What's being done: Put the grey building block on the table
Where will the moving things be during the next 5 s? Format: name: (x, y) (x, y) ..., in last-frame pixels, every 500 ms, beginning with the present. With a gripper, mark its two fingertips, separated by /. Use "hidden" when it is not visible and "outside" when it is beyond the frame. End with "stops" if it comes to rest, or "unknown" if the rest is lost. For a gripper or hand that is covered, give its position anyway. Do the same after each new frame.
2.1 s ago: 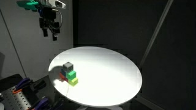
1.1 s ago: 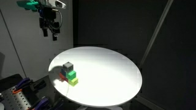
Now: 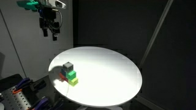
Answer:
gripper: (54, 41)/(46, 37) (56, 40)/(48, 37) (63, 39)/(55, 36) (68, 44)/(59, 41) (72, 49)/(64, 45) (75, 53)/(65, 50) (74, 55)/(65, 52) (72, 57)/(63, 53) (72, 57)/(63, 54) (71, 59)/(62, 56) (72, 61)/(64, 57)

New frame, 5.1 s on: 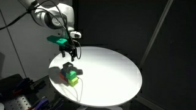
grey building block: (68, 67) (68, 67) (68, 67) (68, 67) (68, 67) (68, 66) (66, 61) (65, 57) (65, 55) (66, 56) (68, 58)
gripper: (73, 61)/(64, 57) (72, 63)/(65, 59) (73, 65)/(65, 61) (74, 66)/(66, 63) (73, 69)/(66, 65) (71, 68)/(67, 66) (70, 63)/(65, 61) (67, 59)/(63, 57) (68, 56)/(63, 55) (69, 58)/(65, 57) (71, 60)/(67, 58)

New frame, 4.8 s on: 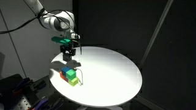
grey building block: (67, 57) (69, 59) (71, 61) (73, 62) (75, 63) (75, 65) (74, 69) (73, 72) stops
gripper: (70, 59)/(66, 58) (72, 61)/(68, 59) (74, 62)/(70, 61) (76, 63)/(72, 62) (77, 65)/(73, 63) (78, 67)/(74, 65) (79, 67)/(73, 63) (79, 66)/(72, 63) (76, 63)/(69, 60) (73, 62)/(65, 58) (70, 60)/(63, 57)

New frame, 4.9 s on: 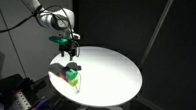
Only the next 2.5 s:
gripper: (71, 61)/(63, 57) (69, 57)/(62, 54) (69, 52)/(61, 49) (68, 48)/(60, 45) (63, 47)/(55, 44) (62, 48)/(54, 44)

